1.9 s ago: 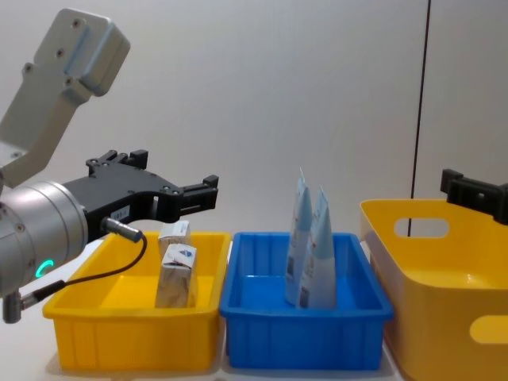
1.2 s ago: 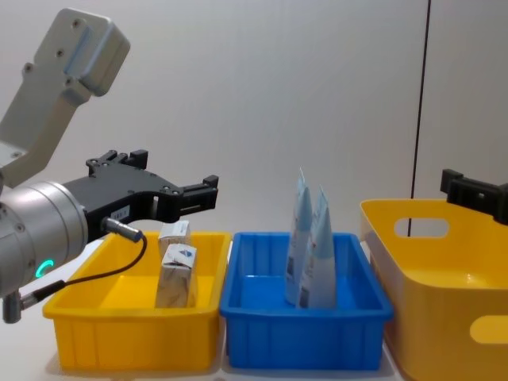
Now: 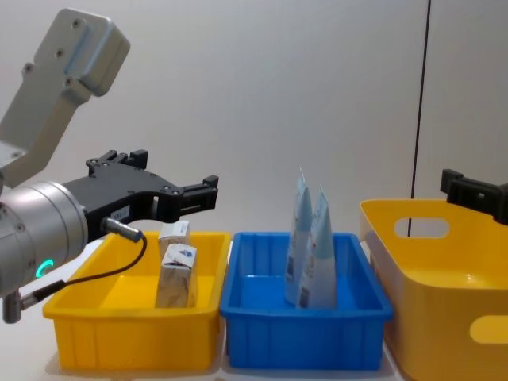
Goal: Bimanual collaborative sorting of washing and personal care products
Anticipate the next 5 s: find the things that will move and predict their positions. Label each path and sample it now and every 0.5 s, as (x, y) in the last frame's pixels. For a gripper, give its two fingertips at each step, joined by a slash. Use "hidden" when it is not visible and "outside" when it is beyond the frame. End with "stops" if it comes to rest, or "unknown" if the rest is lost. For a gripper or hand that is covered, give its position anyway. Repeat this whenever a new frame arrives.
white leaf-patterned tissue pack: (176, 286) (176, 286) (176, 286) (176, 286) (176, 286) (176, 286) (175, 286) (173, 285) (172, 285) (173, 283) (180, 263)
left gripper: (141, 160)/(212, 192) (143, 161)/(214, 194) (158, 190)/(224, 221) (165, 227)/(228, 256) (157, 241)/(219, 271) (148, 247)/(210, 274) (148, 252)/(202, 276) (154, 258)/(195, 276) (161, 263)/(188, 277) (164, 262)/(187, 274) (171, 241)/(193, 251)

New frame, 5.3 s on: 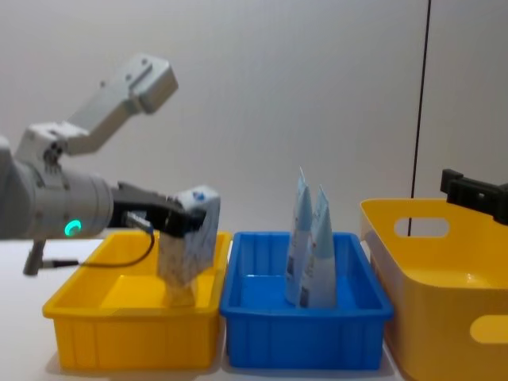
white leaf-patterned tissue pack: (189, 237) (219, 210) (249, 184) (279, 158) (311, 176) (333, 202) (340, 212) (344, 219) stops
left gripper: (179, 210)/(201, 220) (208, 179)/(227, 191) (237, 149)/(254, 163) (266, 119)/(280, 134) (296, 130)/(307, 147) (319, 152)/(327, 170) (327, 160)/(334, 180) (332, 166)/(338, 185) stops
right gripper: (446, 182)/(506, 167) (446, 182)/(506, 167) (446, 182)/(506, 167) (446, 182)/(506, 167) (446, 182)/(506, 167) (446, 182)/(506, 167) (446, 182)/(506, 167) (445, 183)/(506, 167) (446, 197)/(501, 175) (448, 215)/(491, 184) (449, 232)/(482, 193)

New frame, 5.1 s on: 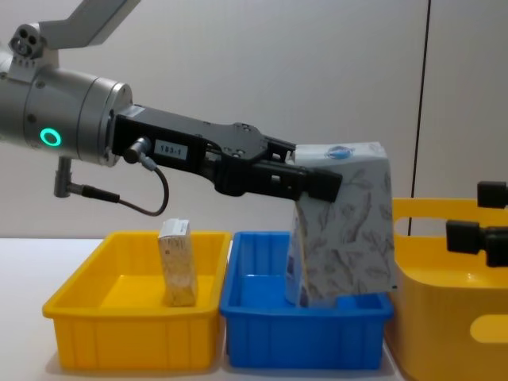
white leaf-patterned tissue pack: (345, 221) (345, 221) (345, 221) (345, 221) (345, 221) (345, 221) (345, 221) (345, 221) (345, 222) (346, 226) (348, 231)
left gripper: (333, 167)/(340, 187) (333, 167)/(340, 187) (333, 167)/(340, 187) (333, 167)/(340, 187) (333, 167)/(340, 187) (333, 167)/(340, 187) (333, 167)/(340, 187) (333, 167)/(340, 187) (333, 168)/(340, 188) (332, 166)/(340, 192) (329, 160)/(340, 200)
right gripper: (449, 236)/(480, 194) (449, 238)/(464, 187) (429, 240)/(443, 187) (391, 252)/(408, 196) (364, 258)/(384, 204) (352, 263)/(373, 209) (347, 263)/(368, 209) (341, 262)/(362, 211) (339, 256)/(356, 217) (341, 250)/(355, 224) (344, 253)/(358, 229)

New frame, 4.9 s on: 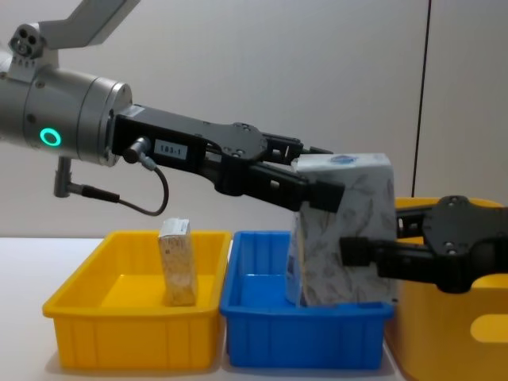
white leaf-patterned tissue pack: (347, 229) (371, 232) (411, 206) (451, 170) (482, 146) (501, 141) (506, 164) (506, 185) (503, 210) (489, 276) (482, 310)
left gripper: (330, 162)/(341, 198) (312, 154)/(327, 191) (281, 149)/(302, 181) (261, 149)/(286, 179) (250, 150)/(276, 179) (247, 151)/(274, 179) stops
right gripper: (342, 252)/(356, 227) (368, 254)/(381, 232) (404, 226)/(418, 211) (442, 189)/(455, 178) (474, 164)/(485, 156) (498, 156)/(501, 149) (506, 178)/(506, 172) (506, 201)/(506, 195) (501, 207)/(506, 198) (487, 209)/(506, 196) (476, 211)/(506, 195)

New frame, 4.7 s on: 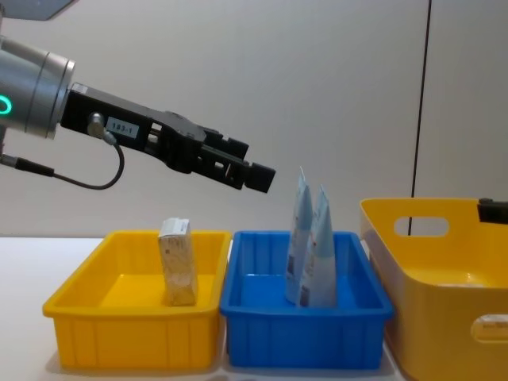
right gripper: (481, 210)/(506, 195) (472, 211)/(506, 195) (429, 194)/(485, 175) (386, 182)/(454, 162) (346, 180)/(414, 163) (319, 194)/(384, 180) (300, 207)/(363, 195) (300, 211)/(353, 200) (304, 212)/(346, 203) (307, 213)/(339, 207) (315, 214)/(328, 210)

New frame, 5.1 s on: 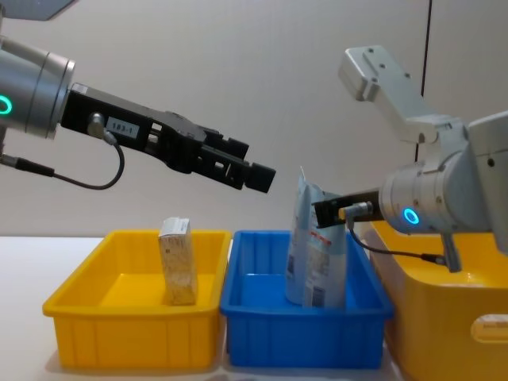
light blue and white pouch: (325, 258) (335, 237) (366, 175) (398, 114) (438, 92) (452, 123) (417, 230) (429, 275) (454, 300) (470, 315) (470, 315)
right gripper: (317, 214)/(325, 211) (330, 187)/(339, 184) (368, 121)/(377, 118) (406, 54)/(414, 53) (447, 35)/(456, 33) (461, 68)/(470, 66) (451, 89)/(487, 85) (437, 98)/(488, 93) (423, 105)/(485, 99) (405, 119)/(473, 113) (380, 146)/(447, 139)

